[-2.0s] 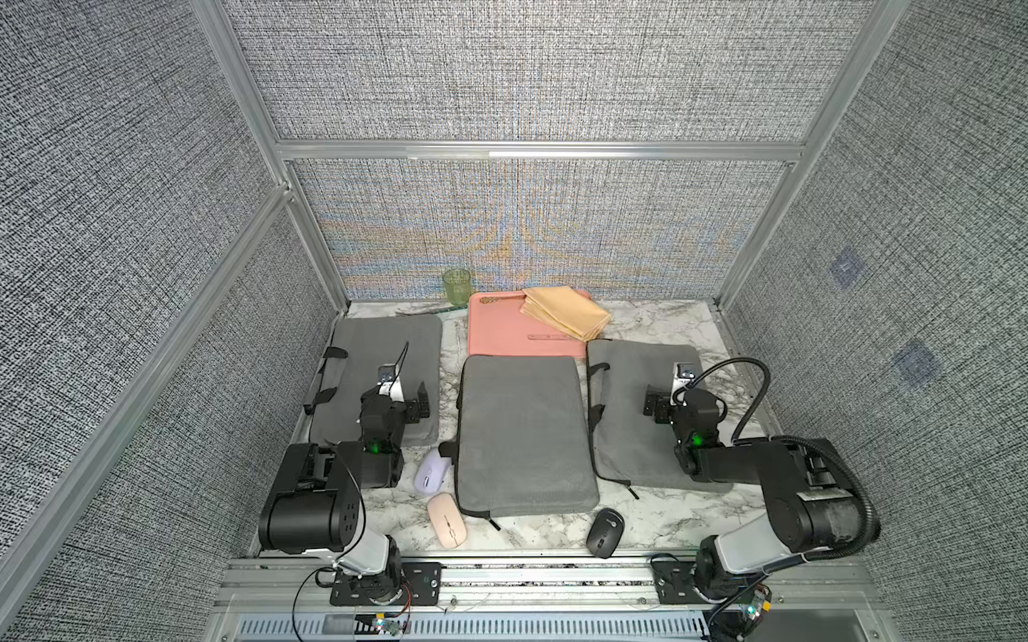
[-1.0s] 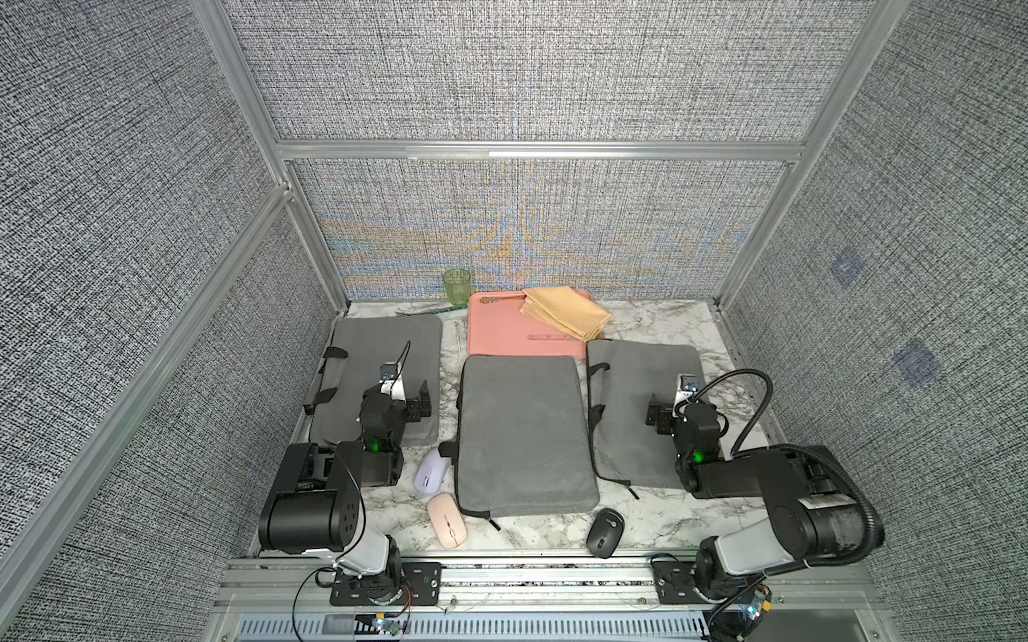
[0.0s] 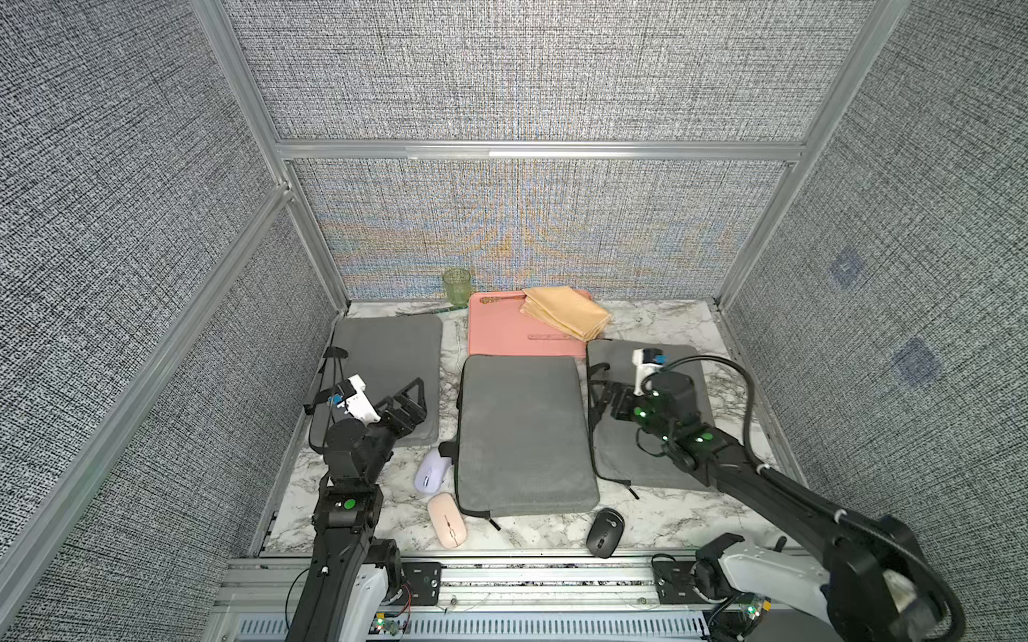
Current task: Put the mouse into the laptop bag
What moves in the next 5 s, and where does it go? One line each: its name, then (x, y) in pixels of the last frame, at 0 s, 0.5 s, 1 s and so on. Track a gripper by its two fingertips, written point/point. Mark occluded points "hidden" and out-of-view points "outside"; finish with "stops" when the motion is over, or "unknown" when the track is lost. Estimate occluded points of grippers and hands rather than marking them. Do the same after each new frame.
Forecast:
grey laptop bag: (524, 433) (524, 433) (524, 433) (529, 429) (535, 424) (535, 424) (535, 424) (535, 424) (538, 424) (566, 422) (572, 422)
grey laptop bag: (654, 412) (655, 414) (655, 414) (657, 414) (660, 414) (660, 414) (662, 414) (662, 414) (662, 414) (686, 411) (691, 411)
robot's left gripper: (393, 399)/(421, 382) (429, 438)/(450, 421) (463, 446)/(488, 436) (475, 426)/(496, 419) (476, 408)/(511, 397) (421, 439)/(461, 429) (373, 447)/(410, 422) (378, 437)/(415, 413) (389, 434)/(425, 412) (435, 443)/(466, 427) (469, 420)/(498, 403)
robot's right gripper: (587, 384)/(618, 389) (534, 423)/(562, 424) (558, 432)/(588, 434) (577, 411)/(591, 414) (571, 388)/(592, 391) (509, 411)/(535, 406) (448, 426)/(474, 408) (449, 432)/(464, 419) (478, 409)/(479, 409) (531, 412)/(531, 412) (535, 417)/(538, 418)

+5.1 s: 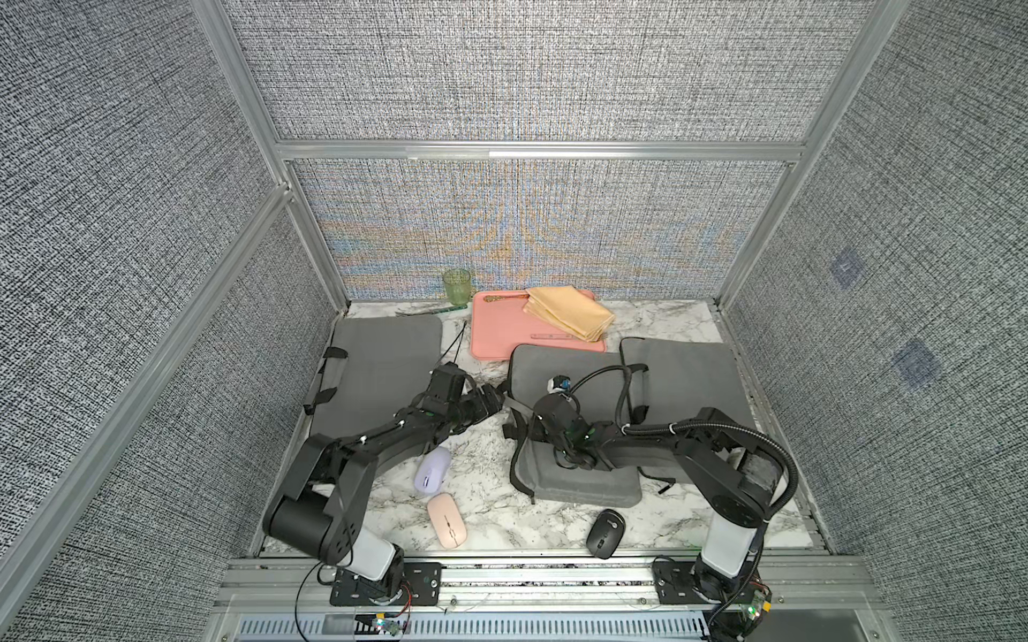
robot's left gripper: (478, 413)/(504, 397) (516, 385)/(526, 380) (539, 382)/(547, 379) (535, 384)/(559, 374) (511, 371)/(546, 361) (484, 383)/(521, 373) (478, 467)/(514, 471) (482, 448)/(521, 447) (484, 434)/(520, 427) stops
robot's right gripper: (536, 417)/(539, 418) (538, 416)/(547, 418) (536, 415)/(555, 416) (547, 418)/(566, 418) (551, 413)/(572, 413) (524, 414)/(547, 411) (549, 440)/(572, 437) (546, 494)/(566, 486) (517, 519)/(538, 511) (523, 498)/(530, 496) (547, 503)/(548, 502)

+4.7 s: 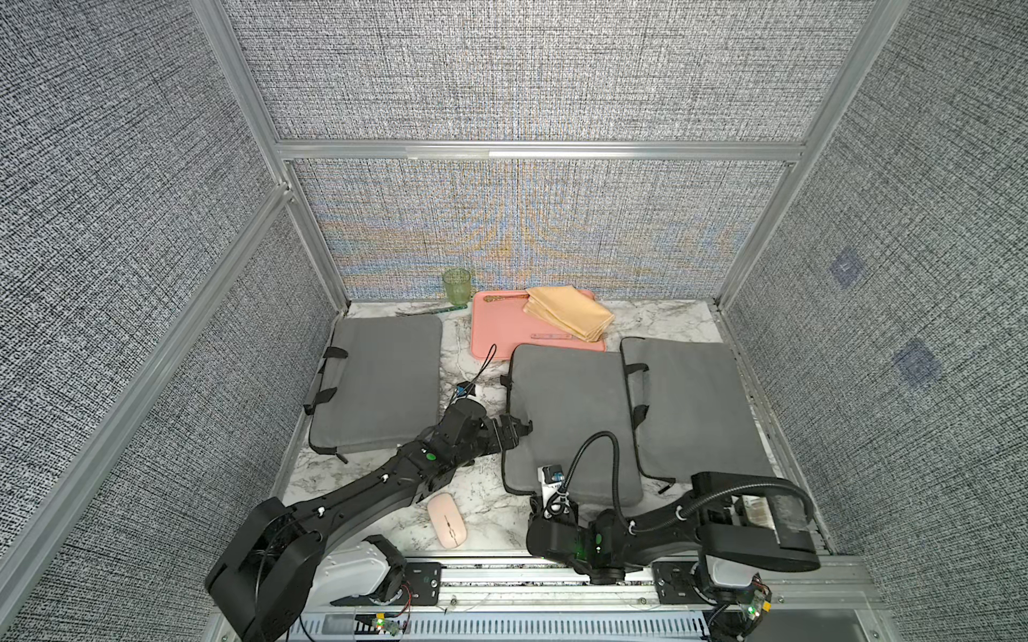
grey laptop bag: (570, 421) (581, 424) (581, 422) (576, 421) (526, 412) (516, 406) (521, 401) (532, 397) (527, 400) (517, 404) (513, 403)
robot's left gripper: (484, 432)/(519, 424) (487, 419)/(521, 407) (501, 381)/(530, 365) (512, 380)/(515, 379) (456, 415)/(458, 413) (452, 423)/(456, 420) (501, 449)/(528, 438) (539, 431)/(543, 429) (517, 442)/(520, 440) (532, 436)/(535, 434) (512, 435)/(538, 421)
robot's right gripper: (533, 500)/(534, 500) (555, 505)/(556, 505) (556, 503)/(557, 503) (560, 500)/(561, 500) (585, 476)/(586, 476) (576, 479)/(577, 479) (588, 458)/(589, 458) (587, 478)/(588, 478) (586, 463)/(586, 463) (583, 468)/(583, 468) (593, 465)/(594, 465)

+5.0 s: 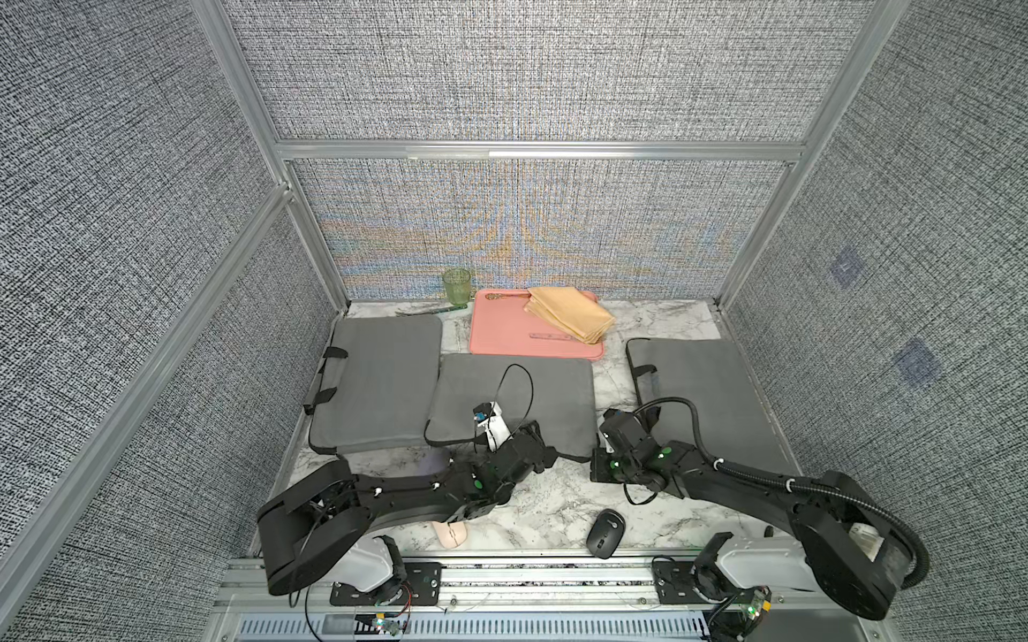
grey laptop bag: (512, 403) (528, 409) (537, 414) (537, 412) (537, 409) stops
robot's left gripper: (515, 434)/(537, 423) (449, 434)/(481, 413) (467, 440)/(501, 424) (492, 423)/(509, 413) (473, 430)/(508, 414) (476, 442)/(510, 425) (493, 478)/(528, 464) (531, 445)/(533, 444) (531, 441)/(534, 440) (529, 438)/(532, 436) (524, 435)/(527, 434)
robot's right gripper: (591, 466)/(592, 466) (618, 446)/(619, 446) (624, 447)/(625, 447) (616, 479)/(616, 479) (621, 430)/(622, 430) (614, 424)/(615, 425) (620, 434)/(620, 434) (616, 464)/(616, 464) (605, 466)/(605, 466) (617, 479)/(617, 479) (618, 480)/(626, 480)

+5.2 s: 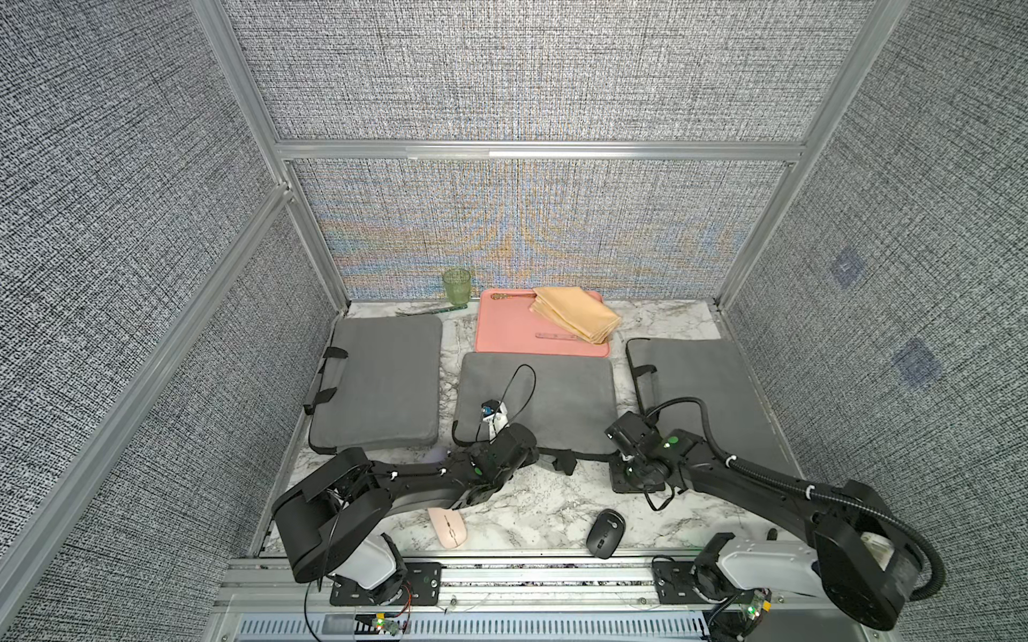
robot's left gripper: (523, 438)/(526, 437) (518, 432)/(521, 431) (515, 433)/(518, 431) (515, 433)/(517, 432) (519, 432)/(521, 430) (490, 428)/(524, 412) (451, 428)/(483, 409) (442, 440)/(476, 423) (490, 417)/(491, 417) (478, 415)/(480, 414) (467, 417)/(469, 415)
robot's right gripper: (612, 482)/(628, 482) (592, 470)/(612, 471) (594, 459)/(602, 459) (599, 459)/(599, 459) (567, 472)/(568, 472) (588, 458)/(589, 458) (606, 441)/(607, 441) (634, 439)/(634, 439) (600, 458)/(600, 458) (580, 463)/(581, 463) (615, 437)/(616, 437)

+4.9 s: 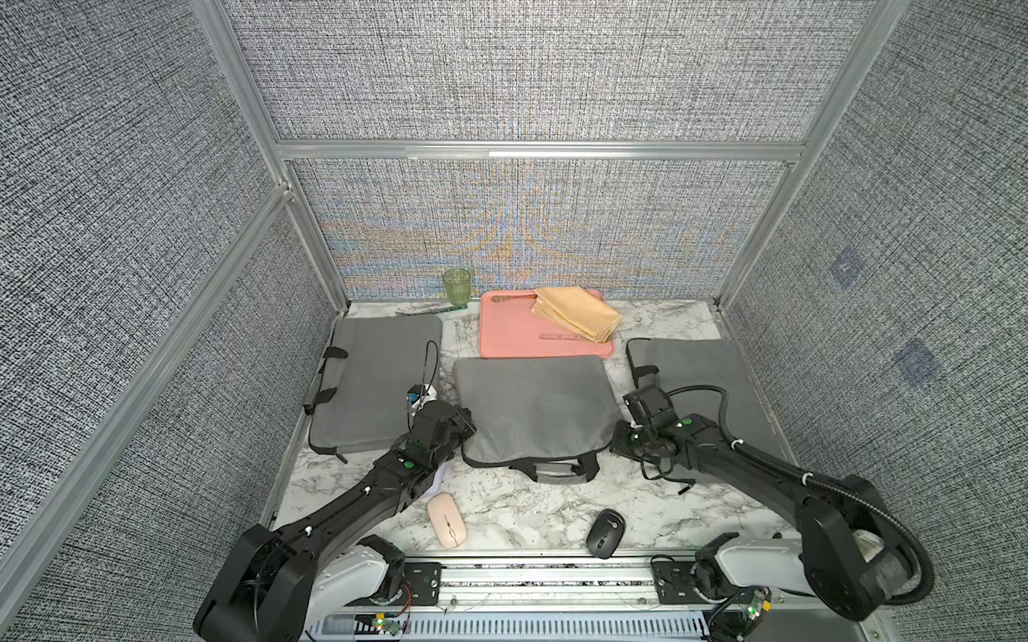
grey laptop bag: (537, 411) (527, 416) (514, 425) (520, 430) (529, 432) (541, 432) (546, 429) stops
robot's left gripper: (466, 413)/(467, 412) (462, 429)/(464, 428) (455, 447)/(457, 446) (464, 457)/(469, 453) (481, 464)/(511, 453) (478, 451)/(502, 440) (459, 420)/(468, 415) (513, 374)/(536, 363) (602, 414)/(623, 408) (620, 398)/(636, 392) (626, 388)/(642, 382)
robot's right gripper: (617, 444)/(617, 444) (612, 423)/(613, 423) (602, 419)/(603, 419) (601, 404)/(601, 404) (606, 449)/(607, 450) (618, 470)/(619, 470) (634, 478)/(635, 478) (627, 476)/(628, 476) (632, 482)/(633, 482) (624, 483)/(625, 483) (605, 487)/(605, 486)

